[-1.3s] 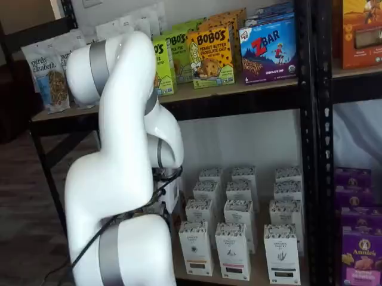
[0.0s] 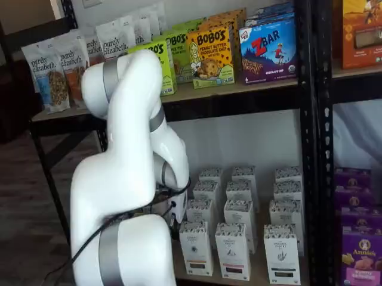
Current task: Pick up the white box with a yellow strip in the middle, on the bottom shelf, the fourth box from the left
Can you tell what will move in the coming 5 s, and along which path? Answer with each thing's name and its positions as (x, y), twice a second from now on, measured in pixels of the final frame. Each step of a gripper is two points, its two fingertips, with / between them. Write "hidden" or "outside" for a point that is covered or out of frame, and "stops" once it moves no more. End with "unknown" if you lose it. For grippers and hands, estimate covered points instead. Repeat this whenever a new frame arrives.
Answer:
gripper: (176, 233)/(182, 214) (180, 230)/(186, 212) (185, 228)/(191, 209) (190, 228)/(195, 210) (192, 229)/(197, 211) (193, 233)/(197, 216) (193, 235)/(198, 218) (194, 236)/(198, 221) (194, 236)/(198, 222) stops

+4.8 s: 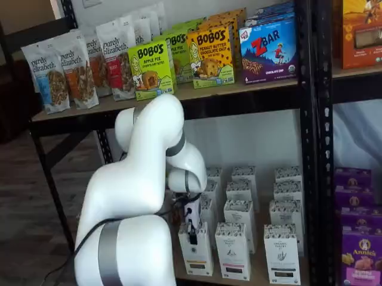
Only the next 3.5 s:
white box with yellow strip: (196, 248) (196, 249) (195, 250) (191, 256) (187, 263) (183, 266) (179, 266) (175, 265)
gripper: (194, 236)/(198, 223) (194, 235)/(197, 225) (193, 236)/(196, 226) (188, 242)/(191, 232) (184, 248)/(187, 237) (180, 252)/(184, 241) (172, 254)/(177, 242) (166, 252)/(171, 240)

